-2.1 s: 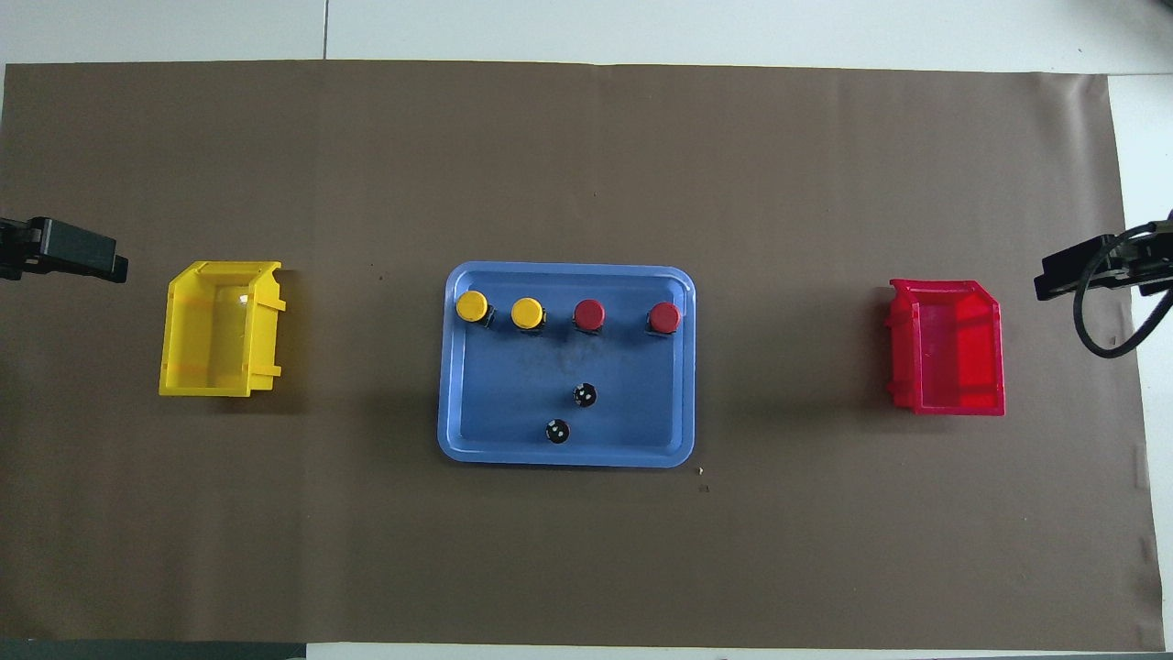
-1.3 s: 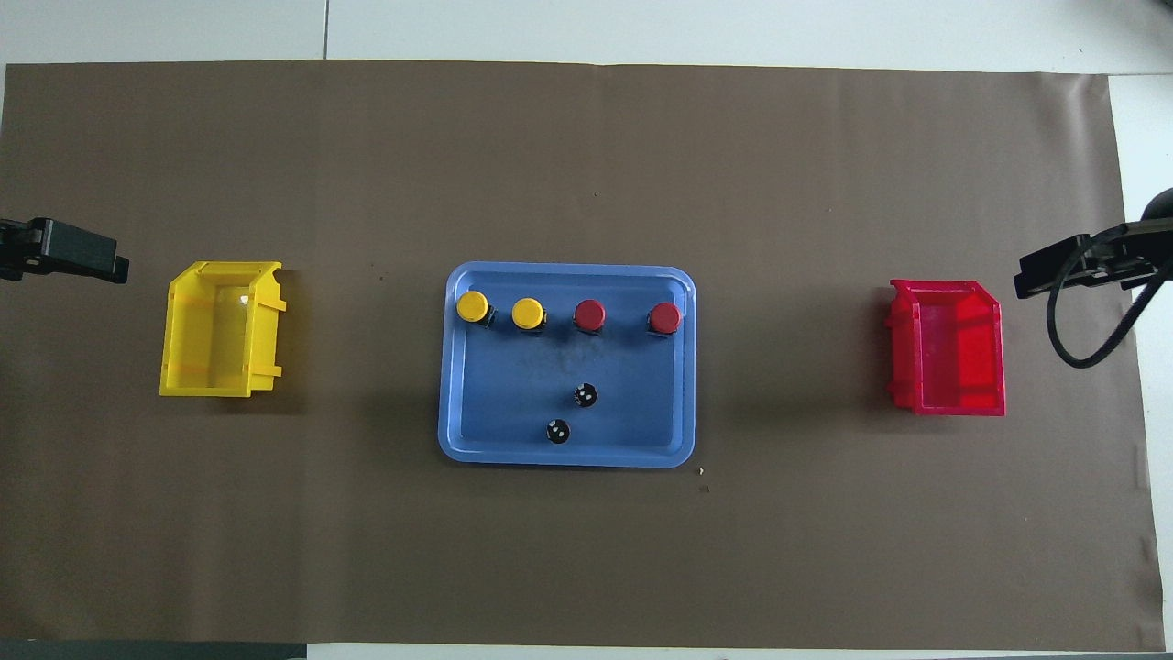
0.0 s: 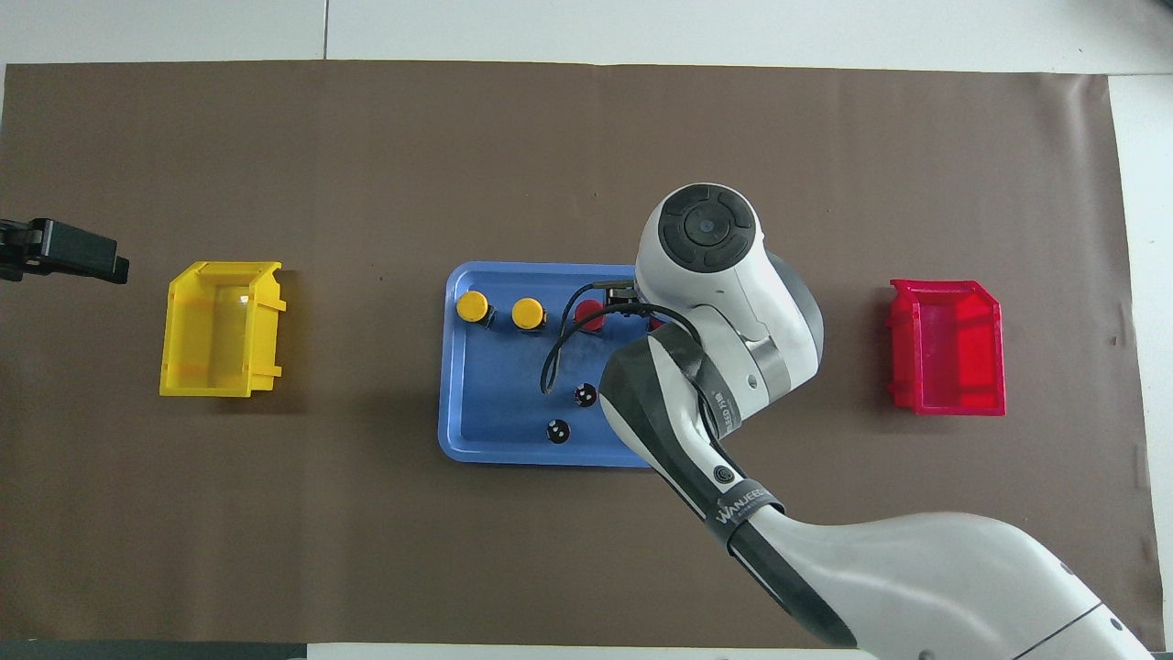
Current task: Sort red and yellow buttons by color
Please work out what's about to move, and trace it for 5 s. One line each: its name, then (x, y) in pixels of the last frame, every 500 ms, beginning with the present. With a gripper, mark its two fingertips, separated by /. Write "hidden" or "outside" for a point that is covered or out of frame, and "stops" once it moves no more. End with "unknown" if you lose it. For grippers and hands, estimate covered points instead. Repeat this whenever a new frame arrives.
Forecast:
red button: (663, 319) hidden hidden hidden (963, 352) (954, 368) (951, 372) hidden hidden (951, 372) (951, 372)
yellow button: (473, 308) (473, 308) (473, 308) (473, 308) (473, 308) (392, 282) (273, 297) (170, 326) (199, 343) (213, 349) (214, 350)
robot's left gripper: (115, 269)/(16, 268) (114, 268)/(15, 267) (262, 241)/(180, 252) (478, 296)/(424, 306) (493, 299)/(442, 308) (481, 293)/(452, 301) (228, 272)/(191, 277) (167, 314)/(132, 317) (218, 342)/(187, 347) (232, 345)/(192, 352) (207, 314)/(130, 322)
robot's right gripper: (694, 308)/(630, 308) (684, 318)/(643, 318) (746, 288)/(712, 288) (983, 326)/(950, 332) (1001, 342)/(971, 349) (977, 360)/(948, 366) (991, 353)/(941, 365) (882, 276)/(815, 283) (629, 284)/(571, 281) (609, 301)/(557, 300) (606, 310)/(569, 309)

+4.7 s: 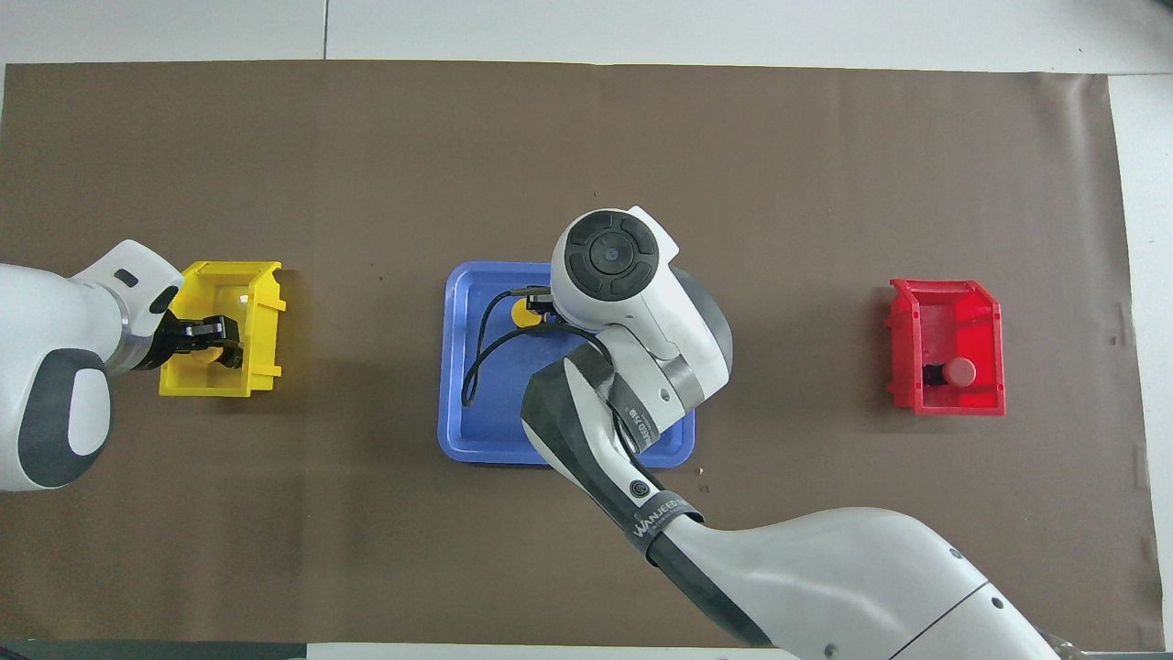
yellow button: (528, 313) (528, 313) (528, 313) (528, 313) (528, 313) (503, 301) (339, 265) (210, 258) (207, 286) (215, 297) (216, 297)
robot's left gripper: (228, 335)/(184, 343) (142, 293)/(47, 295) (187, 263)/(90, 259) (508, 295)/(438, 297) (547, 308)/(483, 312) (533, 308)/(504, 311) (338, 237)/(304, 241) (186, 251)/(153, 249) (206, 288)/(175, 285) (216, 296)/(186, 293) (228, 294)/(184, 289)
robot's right gripper: (610, 308)/(560, 307) (609, 308)/(580, 308) (870, 254)/(835, 257) (982, 287)/(952, 294) (973, 302)/(944, 309) (965, 309)/(937, 315) (996, 301)/(936, 314) (1112, 274)/(1028, 289) outside/(1080, 290) (1159, 274)/(1061, 286) (1155, 281)/(1057, 293)

